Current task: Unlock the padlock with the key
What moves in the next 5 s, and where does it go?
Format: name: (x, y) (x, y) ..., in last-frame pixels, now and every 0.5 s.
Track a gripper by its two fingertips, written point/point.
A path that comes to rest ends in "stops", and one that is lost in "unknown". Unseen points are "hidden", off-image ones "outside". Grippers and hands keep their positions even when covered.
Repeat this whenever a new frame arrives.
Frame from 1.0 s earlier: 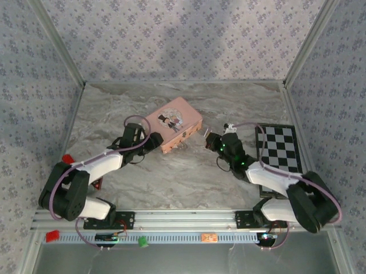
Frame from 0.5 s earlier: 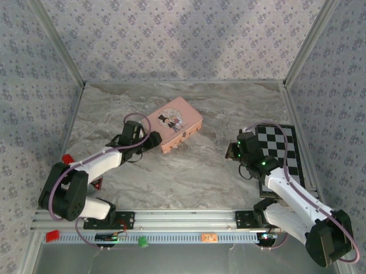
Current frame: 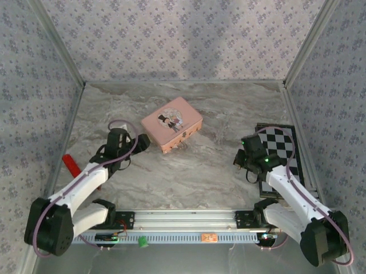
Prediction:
brass padlock with key: (240, 163) (238, 166) (235, 166) (232, 165) stops
robot's left gripper: (134, 144)/(146, 138) (121, 147)/(135, 140) (120, 148)/(134, 140) (119, 149)/(134, 142) (119, 150)/(133, 143) (114, 151)/(129, 143) (96, 139)/(116, 129) (93, 133)/(113, 127) (104, 135)/(124, 134) (102, 131)/(122, 129) (102, 131)/(122, 129)
robot's right gripper: (241, 159)/(241, 159) (239, 162)/(239, 162) (236, 161)/(236, 161) (231, 159)/(231, 159) (229, 158)/(232, 160) (228, 153)/(238, 157) (246, 132)/(264, 137) (267, 131)/(286, 139) (255, 132)/(274, 135) (247, 134)/(268, 134) (241, 135)/(261, 134)

